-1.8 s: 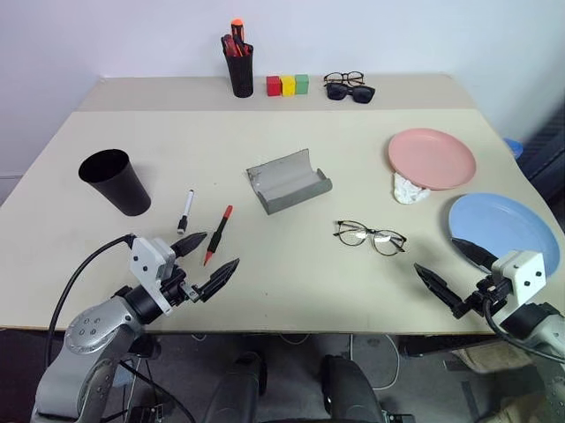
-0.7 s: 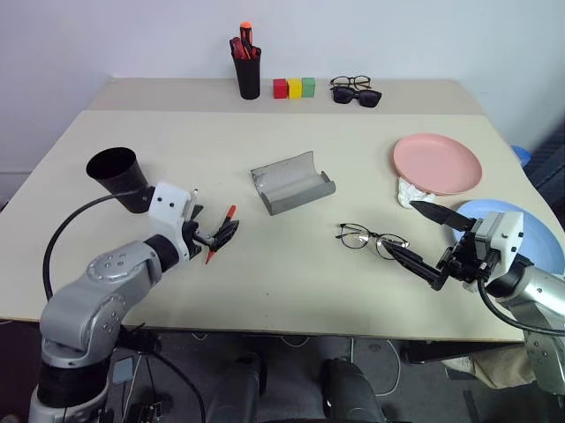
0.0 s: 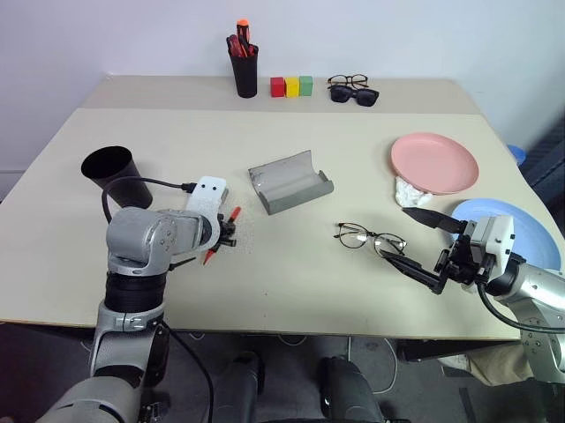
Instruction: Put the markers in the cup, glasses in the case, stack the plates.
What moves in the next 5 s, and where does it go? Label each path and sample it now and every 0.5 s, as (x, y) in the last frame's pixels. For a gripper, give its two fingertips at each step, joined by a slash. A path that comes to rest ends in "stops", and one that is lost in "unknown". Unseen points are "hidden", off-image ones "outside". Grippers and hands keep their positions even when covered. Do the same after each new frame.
red and black marker: (222, 235) (246, 177) (89, 95) (102, 132) (114, 168) (120, 182) (123, 180) hidden hidden hidden (124, 180)
white marker with black cap: hidden hidden (190, 210) hidden hidden (181, 211) (203, 194) (161, 126) (102, 92) hidden hidden
blue plate: (506, 243) (507, 243) (510, 247) (503, 242) (496, 237) (495, 236) (499, 238) stops
left gripper: (220, 226)/(231, 229) (242, 173)/(250, 174) (85, 93)/(94, 93) (111, 129)/(136, 127) (138, 164)/(178, 162) (163, 196)/(189, 196) (197, 193)/(208, 193) (156, 125)/(166, 125) (95, 96)/(112, 97) (93, 112)/(127, 115) (210, 130)/(252, 135)
right gripper: (379, 250)/(402, 209) (375, 244)/(398, 202) (322, 210)/(342, 165) (321, 207)/(342, 162) (320, 204)/(342, 160) (321, 201)/(344, 158) (328, 200)/(353, 159) (329, 196)/(355, 156) (327, 192)/(354, 153) (329, 191)/(355, 151) (346, 190)/(377, 153)

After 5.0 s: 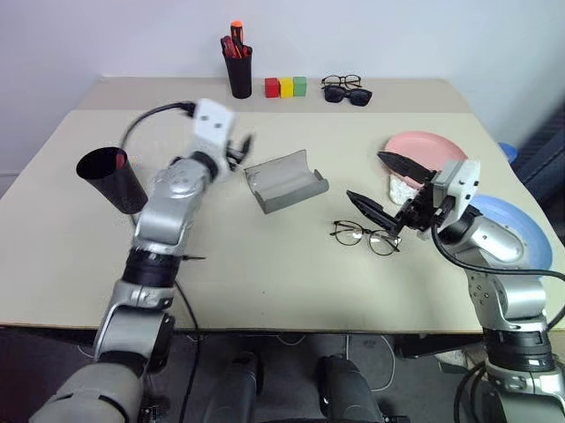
gray glasses case: (286, 182) (286, 182) (285, 182) (266, 210) (281, 229) (308, 221) (313, 216) (310, 217) stops
thin-framed round eyeglasses: (366, 238) (366, 238) (367, 238) (368, 238) (370, 239) (379, 239) stops
left gripper: (210, 130)/(252, 135) (257, 165)/(288, 182) (279, 192)/(296, 204) (260, 231)/(267, 236) (270, 250)/(275, 255) (296, 242)/(301, 248) (304, 229)/(310, 245) (308, 217)/(314, 247) (289, 212)/(293, 250) (266, 222)/(269, 261) (252, 229)/(254, 267)
right gripper: (346, 190)/(377, 153) (395, 253)/(422, 211) (416, 279)/(445, 234) (407, 274)/(436, 230) (399, 268)/(427, 225) (401, 266)/(430, 225) (400, 266)/(430, 227) (396, 265)/(425, 231) (387, 255)/(412, 225) (383, 246)/(397, 218) (379, 241)/(387, 216)

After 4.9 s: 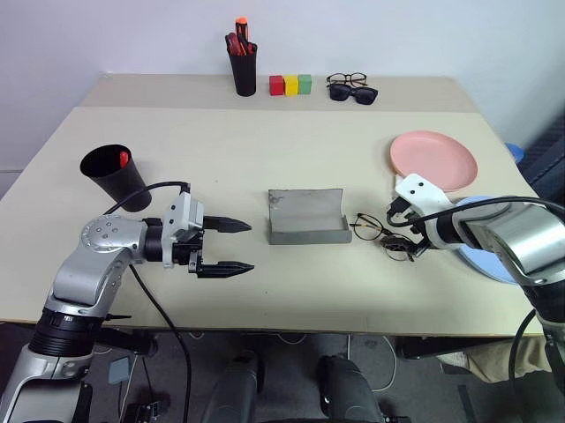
gray glasses case: (308, 218) (306, 217) (304, 217) (303, 217) (303, 217) (303, 217) (304, 217) (308, 218) (309, 219) (313, 230) (317, 235)
thin-framed round eyeglasses: (382, 236) (380, 235) (378, 234) (369, 217) (334, 195) (300, 192) (307, 216) (307, 225) (307, 227) (311, 232) hidden
left gripper: (252, 228)/(255, 267) (249, 230)/(251, 269) (245, 231)/(247, 271) (245, 232)/(248, 272) (237, 231)/(241, 271) (222, 226)/(228, 263) (228, 202)/(235, 232) (256, 159)/(264, 175) (278, 174)/(281, 178) (289, 205)/(292, 210) (314, 214)/(317, 220)
right gripper: (380, 241)/(388, 216) (375, 238)/(383, 218) (371, 234)/(378, 220) (366, 214)/(370, 208) (334, 191)/(338, 186) (300, 187)/(303, 183) (322, 221)/(330, 210) (365, 255)/(383, 226) (392, 266)/(417, 233) (386, 260)/(414, 228) (427, 243)/(462, 221)

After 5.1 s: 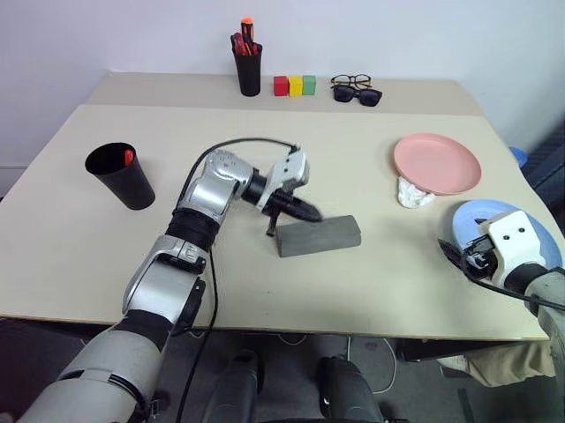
red and black marker: (133, 175) (123, 180) stops
blue plate: (508, 244) (497, 236) (510, 240) (509, 198) (466, 150) (434, 149) (428, 156) stops
crumpled white tissue: (414, 193) (404, 189) (406, 189) (405, 189) (403, 189) (405, 189) (403, 189) (399, 186) (385, 175) (388, 144) (411, 153)
left gripper: (320, 215)/(322, 220) (344, 195)/(345, 236) (341, 194)/(345, 236) (339, 193)/(345, 234) (332, 183)/(346, 222) (319, 176)/(339, 210) (310, 172)/(332, 204) (306, 169)/(328, 200) (304, 167)/(328, 197) (305, 165)/(329, 195) (258, 175)/(288, 200)
right gripper: (438, 239)/(475, 219) (449, 249)/(479, 238) (463, 249)/(477, 240) (463, 210)/(471, 203) (427, 169)/(435, 162) (399, 160)/(417, 149) (399, 179)/(425, 165) (394, 193)/(417, 180) (380, 186)/(395, 178) (380, 159)/(388, 155) (394, 180)/(408, 171)

